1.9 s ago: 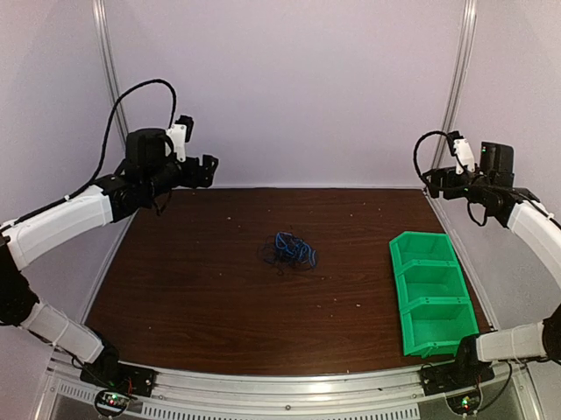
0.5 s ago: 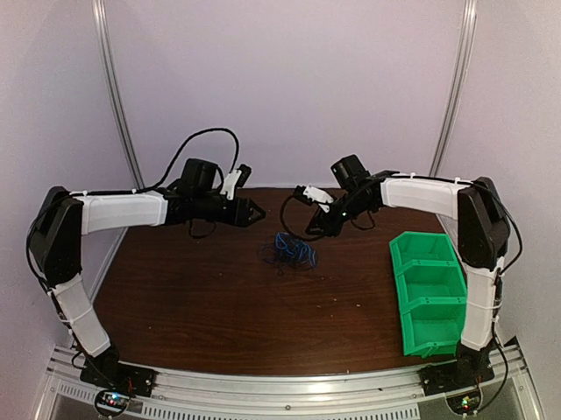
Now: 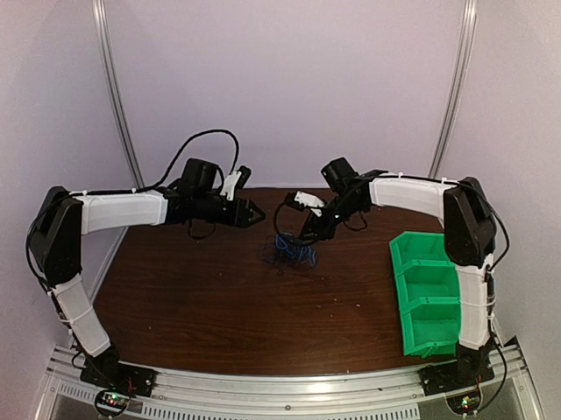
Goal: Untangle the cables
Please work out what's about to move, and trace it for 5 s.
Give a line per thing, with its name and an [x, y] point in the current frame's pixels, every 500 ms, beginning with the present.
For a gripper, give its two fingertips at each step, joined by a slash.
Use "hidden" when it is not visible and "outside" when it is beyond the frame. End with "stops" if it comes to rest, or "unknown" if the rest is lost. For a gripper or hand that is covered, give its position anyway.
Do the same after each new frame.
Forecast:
light blue cable: [295, 249] [295, 249] [296, 245] [299, 243] [304, 244] [310, 245] [312, 266] [316, 288] [323, 283] [325, 289] [324, 298]
dark navy cable: [284, 253] [284, 253] [288, 254] [293, 254] [299, 254] [305, 253] [309, 278] [312, 306] [316, 303] [316, 304] [317, 308]
thin dark brown cable: [288, 251] [288, 251] [292, 242] [296, 233] [301, 223] [306, 213] [322, 196] [336, 184] [332, 196] [334, 187] [381, 76]
thin dark brown cable: [286, 256] [286, 256] [294, 260] [302, 261] [309, 261] [315, 260] [316, 278] [315, 299] [320, 297] [320, 299] [320, 303]
left gripper: [266, 215]/[265, 217] [266, 215]/[265, 217] [272, 221]/[277, 230] [280, 225]/[287, 238] [291, 224]/[295, 234] [302, 223]/[303, 231] [282, 235]/[286, 242] [264, 245]/[274, 254] [302, 230]/[320, 248] [334, 246]/[346, 259] [335, 273]/[337, 282]
right gripper: [298, 240]/[304, 242] [296, 242]/[299, 244] [294, 212]/[296, 215] [294, 187]/[295, 190] [299, 170]/[300, 173] [304, 153]/[305, 156] [332, 118]/[333, 122] [359, 93]/[360, 97] [346, 124]/[346, 128] [347, 113]/[348, 118] [413, 16]/[415, 19]

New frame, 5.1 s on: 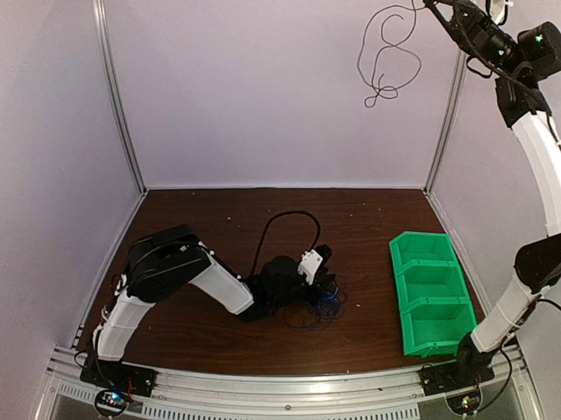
light blue cable: [324, 299] [278, 293] [266, 289] [266, 288] [265, 285] [266, 289] stops
dark navy cable: [317, 309] [276, 307] stops
thin dark brown cable: [388, 58] [366, 157] [373, 180] [375, 187] [380, 205] [373, 210] [402, 203] [416, 209] [429, 207] [435, 209] [429, 224]
thin dark brown cable: [320, 304] [278, 300] stops
left gripper: [335, 276]/[335, 285] [283, 274]/[284, 283] [269, 248]/[284, 254] [269, 235]/[289, 247] [284, 226]/[303, 241] [284, 243]/[301, 257] [281, 246]/[297, 259] stops
right gripper: [424, 0]/[426, 3] [383, 95]/[383, 99] [392, 120]/[393, 123] [400, 133]/[401, 137] [392, 152]/[393, 156] [390, 155]/[391, 158] [420, 147]/[421, 150] [437, 157]/[437, 161] [449, 152]/[449, 156] [452, 151]/[453, 154] [447, 174]/[447, 178]

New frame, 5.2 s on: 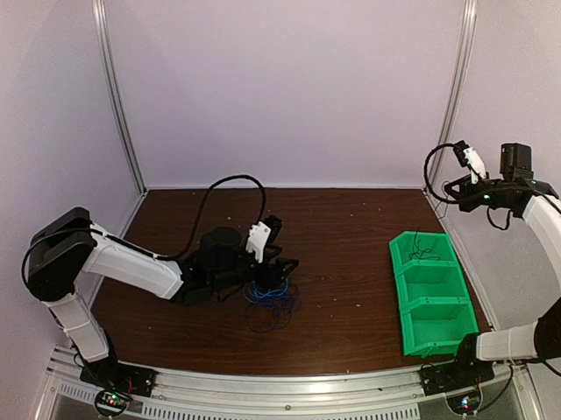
thin dark brown cable: [427, 232] [420, 248] stops
thin dark brown cable: [275, 297] [275, 297] [275, 297] [275, 297] [275, 297] [275, 297] [275, 297] [275, 297] [275, 296] [275, 293] [271, 282]
left gripper: [282, 249]/[299, 262] [282, 251]/[298, 264] [280, 253]/[297, 266] [276, 250]/[294, 262] [254, 244]/[269, 251] [240, 272]/[246, 275] [231, 277]/[235, 279] [222, 274]/[226, 278] [221, 274]/[225, 277] [220, 265]/[233, 272] [246, 255]/[261, 266]
right gripper: [444, 186]/[444, 189] [431, 223]/[432, 226] [426, 246]/[427, 249] [433, 231]/[437, 235] [389, 222]/[397, 227] [319, 257]/[325, 260] [292, 270]/[299, 272] [276, 277]/[283, 278] [274, 276]/[277, 278] [277, 267]/[279, 269] [271, 245]/[272, 248]

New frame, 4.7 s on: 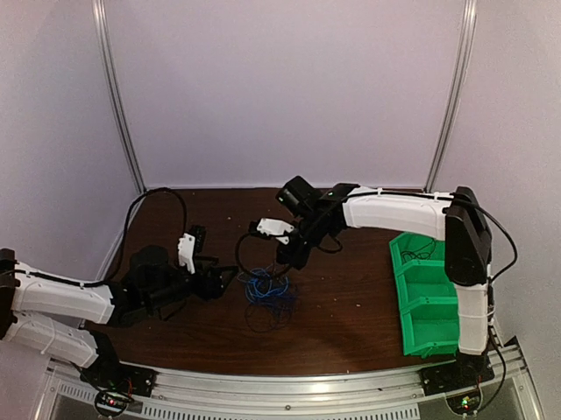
light blue cable: [264, 284] [264, 286] [267, 285] [269, 284] [269, 280] [267, 274] [258, 268] [236, 261] [235, 261] [234, 260] [230, 268]
dark navy cable: [272, 305] [270, 304] [274, 302] [277, 301] [276, 299] [273, 296] [268, 294] [246, 286] stops
thin dark brown cable: [274, 291] [269, 276] [279, 229] [294, 190] [319, 168] [346, 153] [363, 147] [346, 130] [345, 128] [346, 136] [312, 220]
left gripper: [219, 260]/[238, 269] [263, 251]/[276, 263] [271, 264]/[276, 271] [274, 272]/[275, 276] [269, 272]/[270, 274] [261, 265]/[261, 267] [244, 261]/[245, 264] [198, 258]/[198, 261] stops
right gripper: [278, 262]/[280, 264] [267, 234]/[267, 236] [295, 154]/[296, 159] [326, 87]/[327, 92] [375, 40]/[376, 45] [433, 15]/[434, 20] [471, 12]/[471, 16] [466, 17]/[467, 22] [469, 18]/[470, 22] [479, 31]/[479, 35] [395, 160]/[396, 162]

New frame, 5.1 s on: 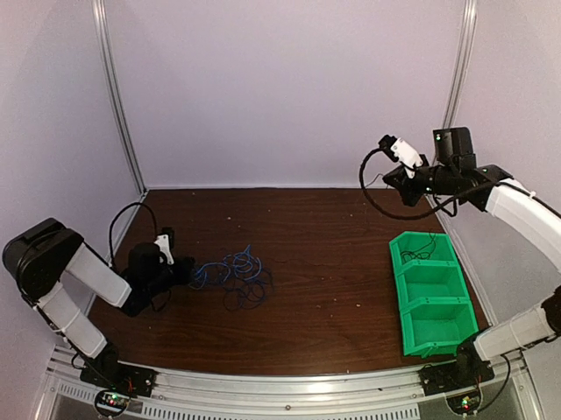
light blue cable: [230, 269] [230, 270] [230, 271] [230, 271] [237, 260] [247, 247] [250, 246] [251, 249] [252, 252] [249, 257] [246, 262]
thin dark brown cable: [307, 232] [322, 215] [326, 186] [333, 182] [305, 172] [271, 160] [264, 158] [262, 159] [260, 159] [255, 163] [249, 167]
left gripper: [194, 259]/[195, 262] [192, 238]/[206, 241] [277, 216]/[293, 234] [295, 227]/[300, 232] [283, 169]/[285, 173] [266, 99]/[267, 103] [260, 83]/[260, 87] [257, 82]/[257, 86] [253, 81]/[253, 85] [247, 85]/[247, 89] [240, 89]/[240, 92]
right gripper: [383, 178]/[384, 180] [388, 125]/[388, 129] [387, 81]/[387, 86] [398, 77]/[399, 81] [369, 122]/[369, 131] [333, 178]/[332, 192] [296, 194]/[294, 207] [269, 197]/[269, 205] [243, 200]/[244, 203] [266, 204]/[266, 211] [290, 208]/[288, 218]

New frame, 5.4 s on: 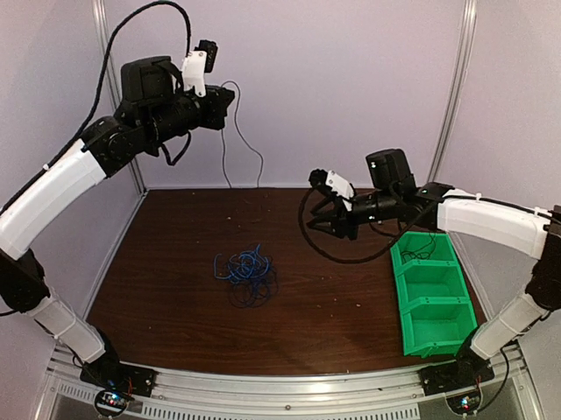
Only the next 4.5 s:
thin dark brown cable: [245, 171] [266, 188] [287, 206] [315, 206] [377, 197] [419, 209] [424, 231] [417, 242] [414, 249] [414, 253]
left gripper: [234, 92]/[234, 95] [261, 114]/[261, 117] [289, 135]/[289, 139] [292, 156]/[295, 161] [281, 194]/[292, 205] [274, 212]/[289, 225] [272, 216]/[287, 229] [271, 216]/[286, 229] [271, 218]/[286, 231] [272, 221]/[286, 234]
right gripper: [310, 212]/[307, 225] [302, 194]/[297, 208] [295, 176]/[288, 192] [318, 163]/[318, 166] [388, 136]/[388, 139] [441, 146]/[441, 149] [442, 187]/[443, 190] [432, 220]/[433, 223] [433, 230]/[432, 236] [442, 229]/[438, 241]

